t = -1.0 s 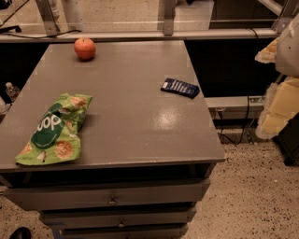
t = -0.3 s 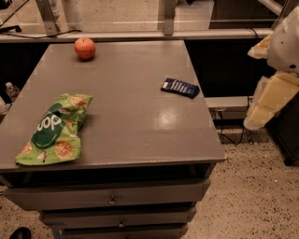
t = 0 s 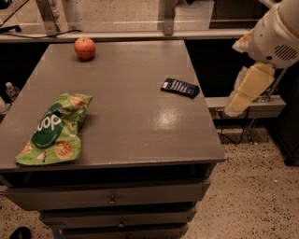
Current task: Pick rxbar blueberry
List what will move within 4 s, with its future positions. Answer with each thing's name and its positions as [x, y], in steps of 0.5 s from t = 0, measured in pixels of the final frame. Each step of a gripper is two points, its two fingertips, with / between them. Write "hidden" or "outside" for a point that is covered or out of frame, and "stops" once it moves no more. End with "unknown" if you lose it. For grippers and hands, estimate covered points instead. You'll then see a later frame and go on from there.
robot gripper: [231, 113]/[235, 47] [204, 99]/[214, 44] [189, 96]/[204, 48] [181, 96]/[199, 53] [178, 99]/[195, 59] [175, 99]/[191, 66] [178, 95]/[187, 75] [179, 90]/[184, 79] [176, 87]/[181, 77]

